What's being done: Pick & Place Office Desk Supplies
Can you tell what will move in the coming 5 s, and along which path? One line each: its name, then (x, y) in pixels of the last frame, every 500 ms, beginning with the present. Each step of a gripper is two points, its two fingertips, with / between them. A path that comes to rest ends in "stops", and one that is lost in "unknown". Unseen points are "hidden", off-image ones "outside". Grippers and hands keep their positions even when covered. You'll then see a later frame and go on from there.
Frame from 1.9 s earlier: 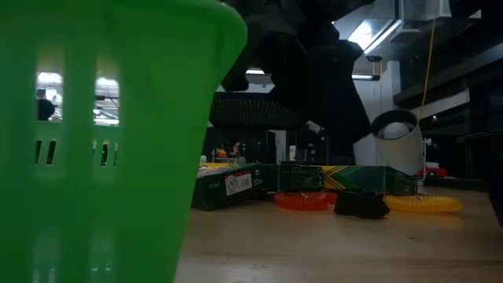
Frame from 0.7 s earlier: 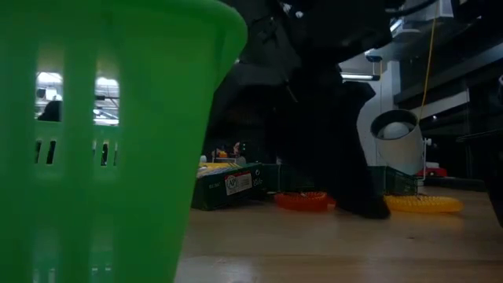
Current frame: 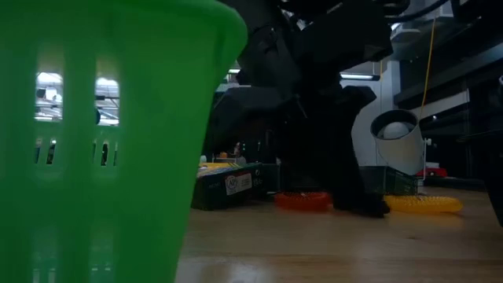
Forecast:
small black object: (361, 203) (323, 90) hidden hidden hidden hidden hidden hidden hidden hidden hidden
robot's left gripper: (359, 213)/(359, 213) (337, 57)/(337, 57) outside outside outside outside outside (90, 14)/outside (155, 73)/(146, 67) (177, 101)/(168, 95) (185, 112)/(177, 107)
robot's right gripper: outside outside outside outside outside outside outside outside (387, 21)/(381, 41) (347, 84)/(352, 93) (345, 92)/(350, 100)

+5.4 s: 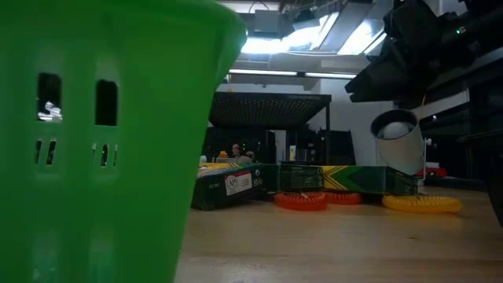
Crayola washable crayon box: (217, 184) (217, 184) (217, 184) (218, 183) (223, 178) (230, 167) (226, 152) (215, 170) (208, 182) stops
robot's left gripper: (169, 153)/(163, 151) (164, 153)/(164, 153) (188, 163)/(187, 161) (186, 169)/(185, 161) (197, 193)/(197, 189) (209, 181)/(209, 181) (223, 108)/(223, 108) (218, 95)/(218, 95) (184, 155)/(184, 153) (192, 166)/(195, 162) (199, 179)/(202, 175)
robot's right gripper: (345, 92)/(350, 101) (345, 91)/(350, 100) (344, 87)/(348, 97) (343, 84)/(347, 95) (342, 81)/(346, 93) (342, 82)/(346, 93) (342, 82)/(346, 93) (338, 68)/(340, 80) (339, 65)/(340, 79) stops

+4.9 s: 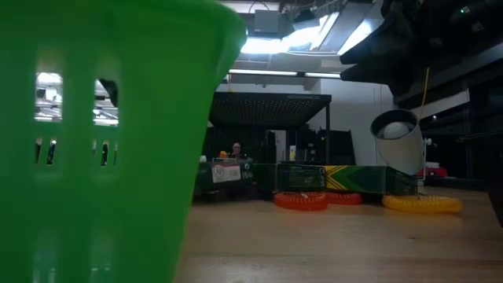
Crayola washable crayon box: (209, 178) (198, 186) (198, 187) (201, 188) (203, 189) (224, 140) (239, 105) (250, 88) (255, 82) (250, 89) (256, 101)
robot's left gripper: (195, 181)/(200, 178) (197, 179)/(197, 179) (195, 181)/(196, 178) (189, 200)/(190, 197) (201, 185)/(201, 185) (234, 116)/(234, 116) (247, 70)/(247, 70) (255, 60)/(255, 60) (264, 51)/(263, 51) (262, 57)/(262, 57) (264, 46)/(258, 47)
robot's right gripper: (340, 63)/(340, 78) (340, 63)/(340, 78) (340, 62)/(340, 78) (340, 62)/(340, 78) (334, 59)/(334, 80) (290, 76)/(293, 100) (276, 62)/(278, 88) (275, 48)/(275, 77) (273, 51)/(274, 76) (274, 64)/(274, 66) (273, 69)/(273, 69)

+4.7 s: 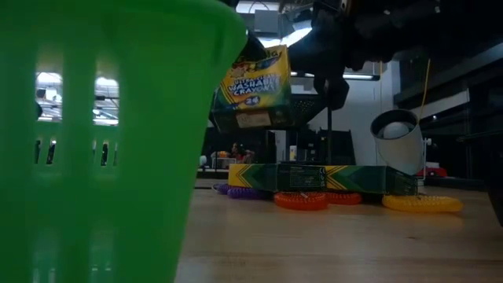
Crayola washable crayon box: (251, 91) (259, 107) (246, 66) (232, 26) (252, 2) (257, 0) hidden hidden hidden hidden hidden
robot's left gripper: (263, 55)/(262, 56) (260, 25)/(254, 25) outside outside outside outside outside outside outside outside outside
robot's right gripper: (274, 67)/(274, 67) (273, 68)/(273, 68) (273, 30)/(273, 30) outside outside outside outside outside outside outside outside

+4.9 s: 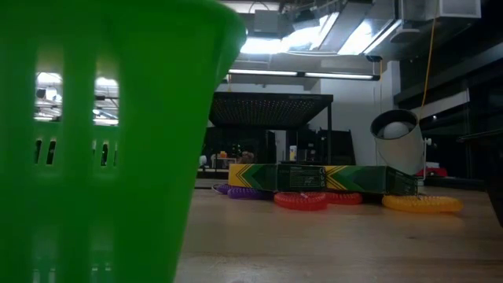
green plastic basket: (98, 140) (98, 140) (98, 140) (98, 140) (97, 140) (93, 140) (88, 140) (83, 140) (76, 140) (60, 140) (50, 142)

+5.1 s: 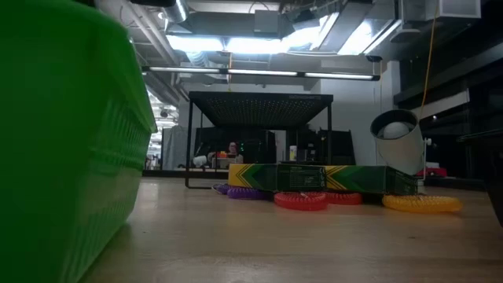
robot's left gripper: outside outside outside (256, 94)/(249, 105) (250, 135)/(237, 156) (251, 141)/(239, 164) (232, 167)/(219, 192) (248, 181)/(236, 210) (229, 200)/(213, 229) (219, 201)/(202, 229) (230, 166)/(209, 193)

